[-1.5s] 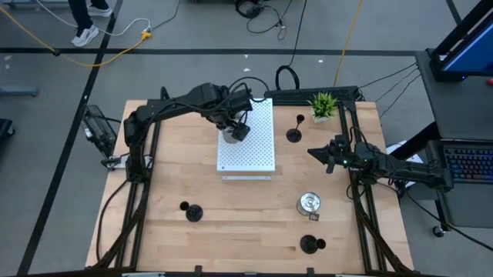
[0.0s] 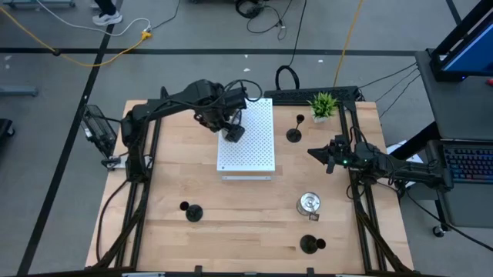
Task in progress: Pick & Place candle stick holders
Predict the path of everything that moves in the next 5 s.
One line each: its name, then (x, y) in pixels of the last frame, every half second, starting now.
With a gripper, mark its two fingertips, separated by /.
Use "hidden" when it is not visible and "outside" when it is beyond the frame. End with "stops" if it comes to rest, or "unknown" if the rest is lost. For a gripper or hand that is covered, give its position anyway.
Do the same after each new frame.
robot's left gripper: (214, 130)/(229, 139) (205, 123)/(219, 133) (198, 118)/(211, 132) (210, 143)/(221, 157) (204, 156)/(213, 169) (190, 161)/(196, 173) (186, 164)/(192, 175) stops
robot's right gripper: (308, 151)/(308, 151) (308, 151)/(308, 151) (308, 151)/(308, 151) (308, 151)/(308, 151) (307, 150)/(307, 150) (308, 147)/(308, 146) (314, 150)/(311, 145) (305, 151)/(303, 142) (301, 167)/(301, 159) (315, 174)/(319, 168) (313, 173)/(317, 167)

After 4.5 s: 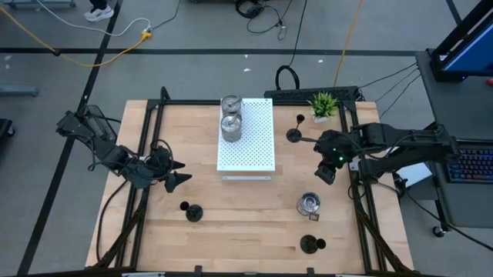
robot's right gripper: (315, 174)/(319, 168) (313, 173)/(317, 167) (312, 175)/(317, 165) (311, 175)/(317, 165) (305, 174)/(311, 164) (304, 175)/(312, 162) (301, 173)/(309, 161) (305, 184)/(312, 168) (306, 208)/(311, 189) (311, 211)/(315, 191) (308, 214)/(311, 194)

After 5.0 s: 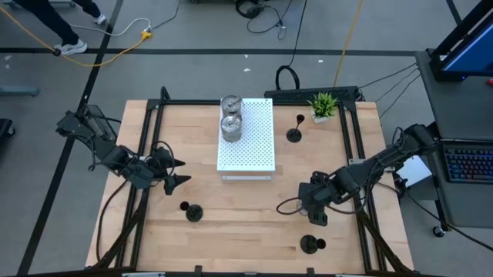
glass candle jar with tag: (309, 204) (309, 204) (309, 204) (309, 204) (309, 204) (309, 204) (309, 204) (306, 203) (297, 202) (281, 195) (251, 167)
robot's right gripper: (308, 214)/(311, 194) (307, 213)/(310, 193) (308, 211)/(312, 191) (310, 216)/(313, 197) (306, 217)/(309, 198) (302, 214)/(306, 195) (302, 214)/(306, 196) (301, 210)/(305, 193) (295, 209)/(297, 191) (280, 202)/(282, 185) (251, 173)/(253, 157)

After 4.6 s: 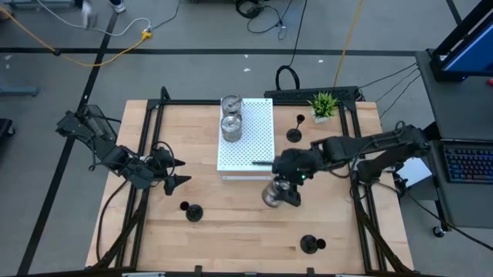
glass candle jar with tag: (276, 192) (244, 161) (235, 155) (233, 155) stops
robot's right gripper: (274, 198)/(276, 181) (245, 165)/(248, 149) (231, 158)/(236, 142) (225, 161)/(230, 144) (224, 160)/(229, 142) (221, 158)/(226, 139) (221, 162)/(224, 143) (234, 174)/(235, 166) (237, 171)/(237, 170) (234, 167)/(234, 167) (234, 160)/(234, 160)

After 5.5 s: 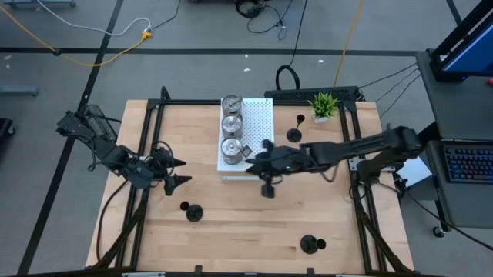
robot's right gripper: (247, 170)/(247, 170) (288, 128)/(288, 128) (303, 109)/(305, 107) (303, 108)/(310, 104) (302, 112)/(310, 108) (299, 115)/(307, 111) (299, 110)/(307, 107) (303, 115)/(311, 112) (303, 112)/(311, 109) (302, 117)/(309, 114) (301, 123)/(309, 120)

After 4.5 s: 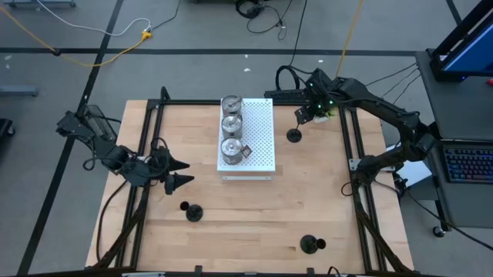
black candlestick holder: (295, 129) (296, 127) (297, 126) (297, 124) (290, 108) (282, 96) (269, 106) (264, 109) stops
robot's right gripper: (302, 117)/(309, 114) (301, 123)/(309, 120) (301, 121)/(304, 120) (306, 118)/(307, 118) (313, 107)/(313, 107) (299, 88)/(300, 88) (281, 98)/(282, 98) stops

